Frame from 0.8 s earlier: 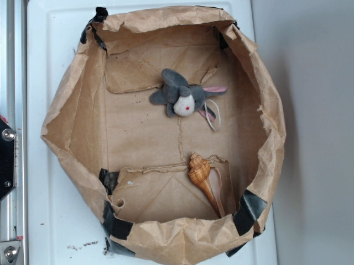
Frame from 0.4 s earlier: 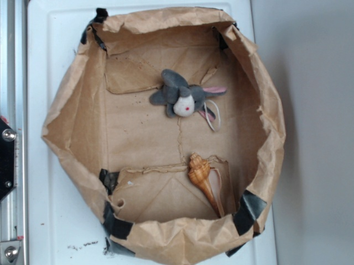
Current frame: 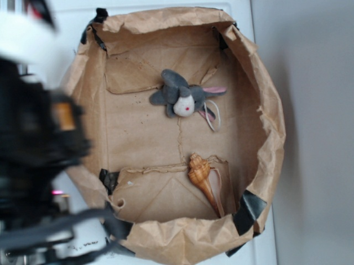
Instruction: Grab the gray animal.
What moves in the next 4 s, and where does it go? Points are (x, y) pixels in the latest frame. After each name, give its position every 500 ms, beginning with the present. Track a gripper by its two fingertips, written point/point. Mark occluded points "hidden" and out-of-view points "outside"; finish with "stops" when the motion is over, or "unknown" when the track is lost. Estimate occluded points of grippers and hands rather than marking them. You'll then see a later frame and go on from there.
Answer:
black robot gripper: (58, 196)/(53, 94) (182, 176)/(179, 81) (192, 145)/(191, 75) (189, 140)/(189, 74) (180, 139)/(188, 72) (171, 138)/(187, 71) (163, 136)/(186, 69) (179, 123)/(194, 64) (180, 119)/(195, 70)

